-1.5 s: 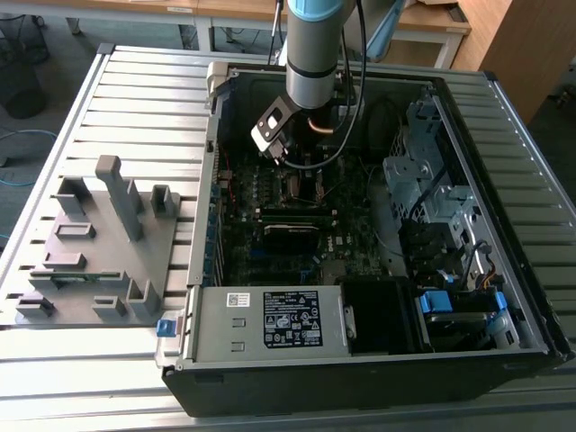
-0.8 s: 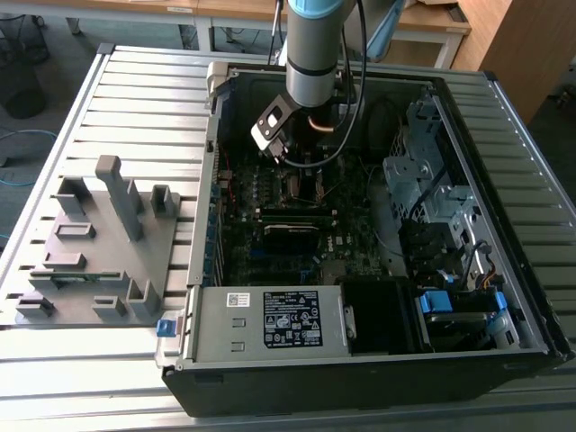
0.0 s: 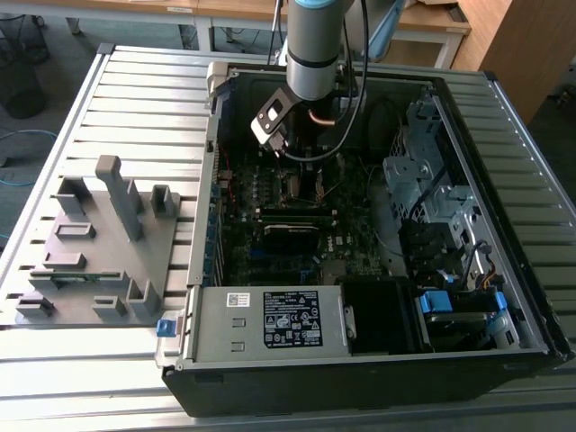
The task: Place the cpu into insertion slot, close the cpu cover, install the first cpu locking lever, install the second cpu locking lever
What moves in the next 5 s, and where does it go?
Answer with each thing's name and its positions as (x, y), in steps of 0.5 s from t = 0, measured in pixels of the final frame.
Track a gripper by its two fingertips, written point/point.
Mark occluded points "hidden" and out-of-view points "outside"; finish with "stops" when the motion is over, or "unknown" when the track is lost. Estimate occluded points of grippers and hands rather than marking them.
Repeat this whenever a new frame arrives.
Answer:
black robot gripper: (307, 196)/(307, 173) (307, 195)/(307, 173) (307, 194)/(307, 174) (306, 190)/(306, 176) (306, 185)/(306, 180) stops

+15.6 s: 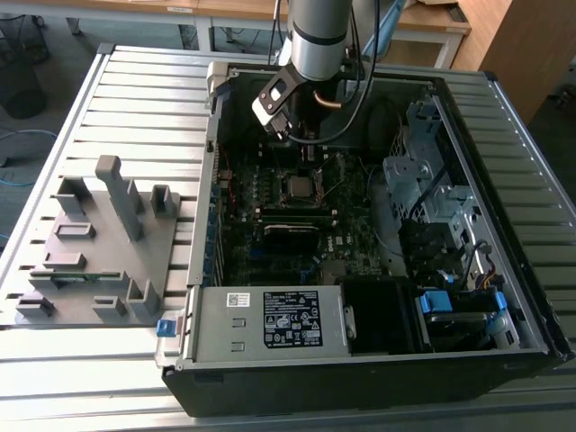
black robot gripper: (308, 171)/(308, 166) (308, 171)/(308, 166) (308, 171)/(308, 166) (308, 169)/(308, 164) (308, 168)/(308, 162) (309, 166)/(309, 161) (309, 165)/(309, 160) (309, 164)/(309, 158) (309, 161)/(309, 156) (310, 157)/(310, 152) (310, 154)/(310, 149)

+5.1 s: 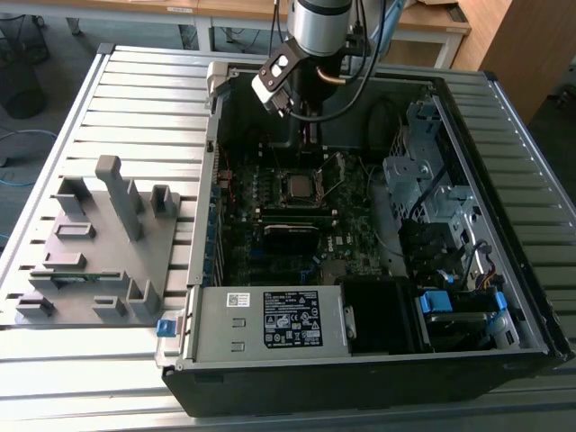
black robot gripper: (310, 154)/(310, 149) (311, 153)/(311, 148) (311, 153)/(311, 148) (311, 153)/(311, 148) (312, 153)/(312, 148) (314, 152)/(314, 147) (316, 151)/(316, 146) (319, 150)/(319, 145) (320, 150)/(320, 145) stops

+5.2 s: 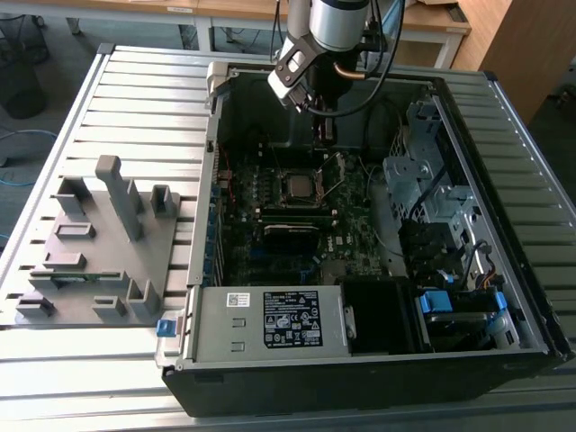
black robot gripper: (325, 150)/(325, 145) (326, 150)/(326, 145) (327, 150)/(327, 145) (327, 152)/(327, 146) (328, 152)/(328, 147) (332, 152)/(332, 147) (333, 152)/(333, 146) (334, 151)/(334, 146) (339, 151)/(339, 146) (346, 152)/(346, 147) (352, 153)/(352, 148)

